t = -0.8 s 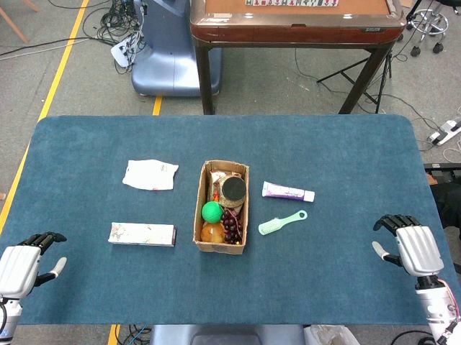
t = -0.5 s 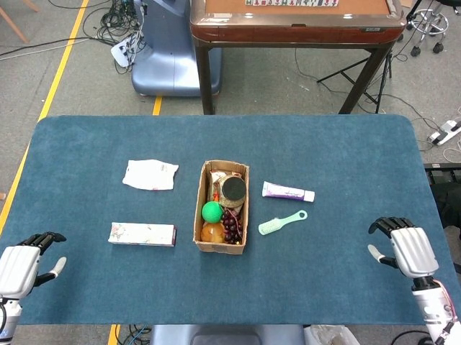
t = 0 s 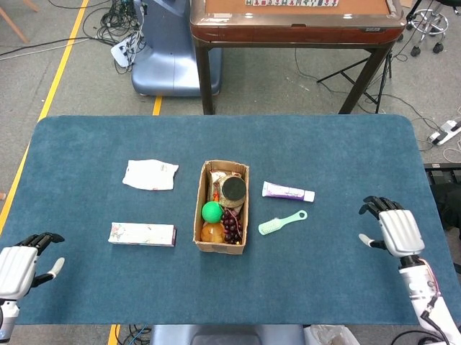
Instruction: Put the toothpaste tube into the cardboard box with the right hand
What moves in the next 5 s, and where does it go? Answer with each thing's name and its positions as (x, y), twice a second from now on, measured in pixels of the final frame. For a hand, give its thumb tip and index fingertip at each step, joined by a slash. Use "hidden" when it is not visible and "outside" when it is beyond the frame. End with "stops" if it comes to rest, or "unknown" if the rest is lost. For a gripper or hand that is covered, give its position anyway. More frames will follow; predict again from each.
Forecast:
purple and white toothpaste tube: (288, 192) (288, 192) (288, 192) (288, 192) (288, 192) (288, 192) (289, 190) (292, 181) (289, 169) (272, 177) (253, 195)
left robot hand: (63, 259)/(64, 240) (60, 260)/(61, 240) (56, 260)/(57, 240) (53, 260)/(53, 240) stops
right robot hand: (360, 235)/(360, 213) (336, 210)/(336, 189) (316, 204)/(314, 182) (304, 203)/(301, 182) (296, 204)/(293, 184) (290, 202)/(286, 185) (287, 197)/(284, 183) (290, 187)/(287, 173) (289, 177)/(285, 162) (274, 185)/(266, 170) (257, 203)/(247, 187)

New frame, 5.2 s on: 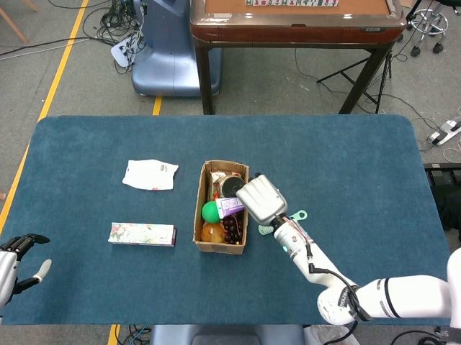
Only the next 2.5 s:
purple and white toothpaste tube: (246, 202) (230, 206) (226, 222) stops
left robot hand: (50, 260)/(50, 241) (49, 260)/(49, 239) (48, 260)/(48, 240) (49, 261)/(49, 241) (54, 261)/(54, 242) (61, 264)/(62, 244)
right robot hand: (251, 210)/(241, 194) (234, 214)/(222, 198) (230, 220)/(212, 196) (258, 221)/(242, 194) (317, 229)/(306, 200) (356, 241)/(351, 213)

